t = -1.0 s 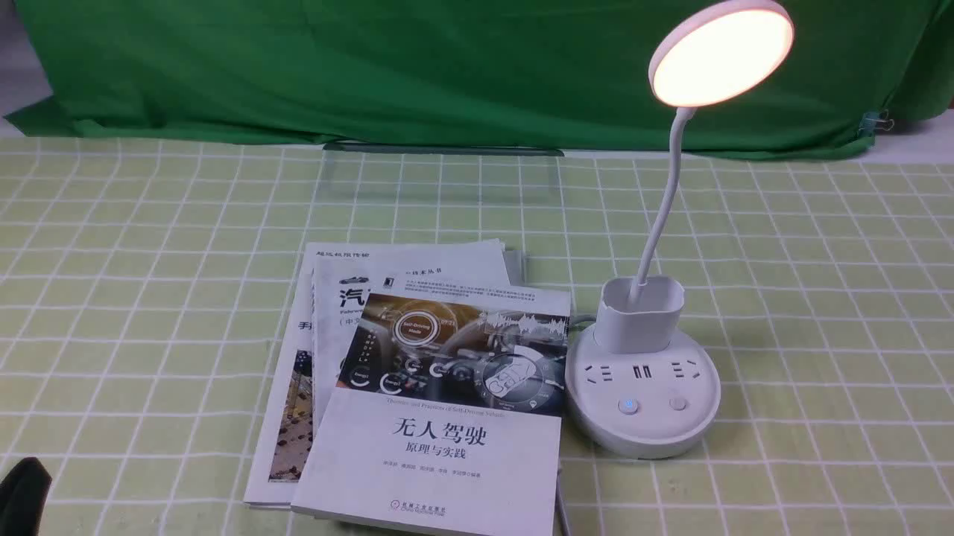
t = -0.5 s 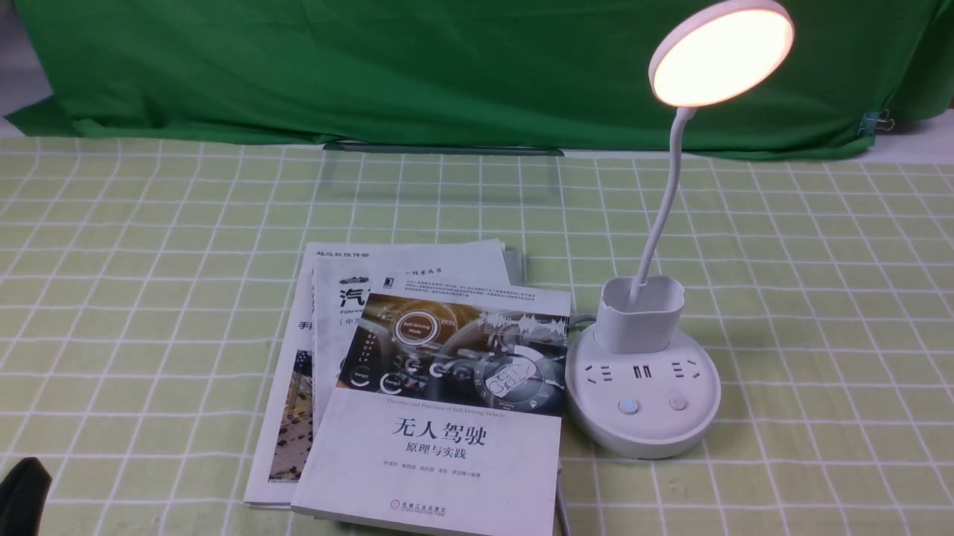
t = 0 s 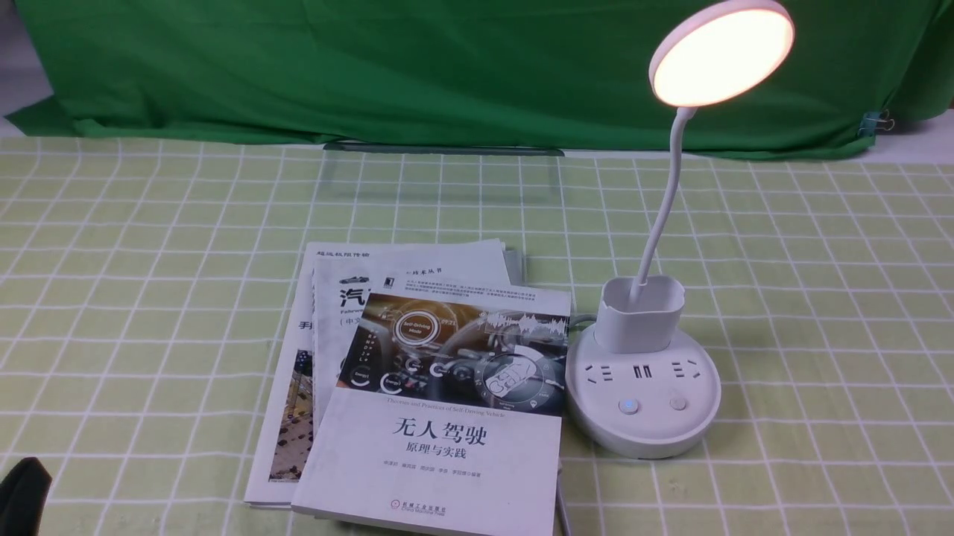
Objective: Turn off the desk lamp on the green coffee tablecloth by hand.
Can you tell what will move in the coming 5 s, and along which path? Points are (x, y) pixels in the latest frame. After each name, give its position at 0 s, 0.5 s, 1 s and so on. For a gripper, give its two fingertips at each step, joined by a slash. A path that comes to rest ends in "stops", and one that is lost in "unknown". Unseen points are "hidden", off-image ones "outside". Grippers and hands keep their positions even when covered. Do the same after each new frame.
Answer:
robot's right gripper: outside outside outside (820, 417)/(826, 415) (693, 392)/(697, 390) (673, 393)/(678, 391) (682, 397)/(687, 395) (678, 394)/(682, 393) (682, 380)/(687, 378) (678, 365)/(683, 364) (674, 391)/(678, 389)

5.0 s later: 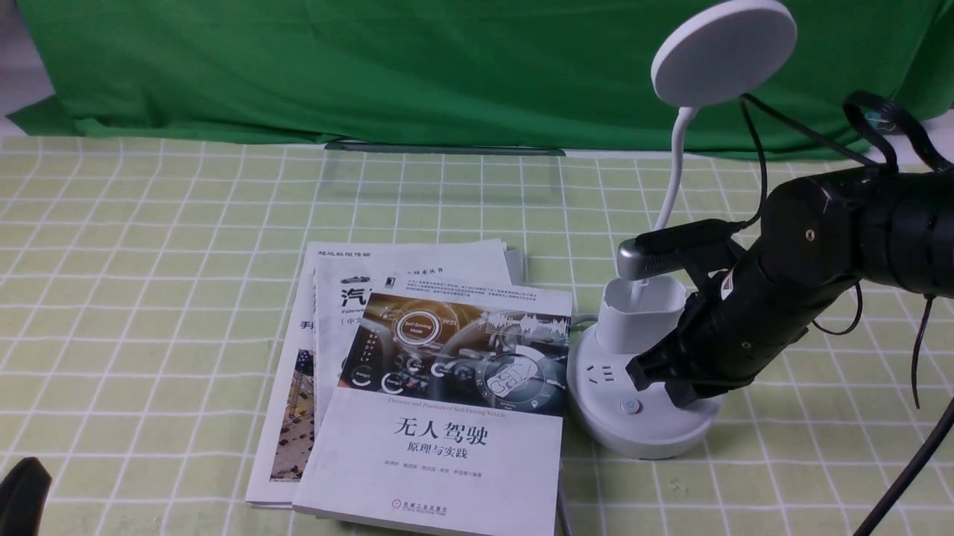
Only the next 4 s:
robot's right gripper: (674, 391)/(678, 389) (757, 399)/(763, 397) (811, 387)/(816, 385) outside outside outside outside stops

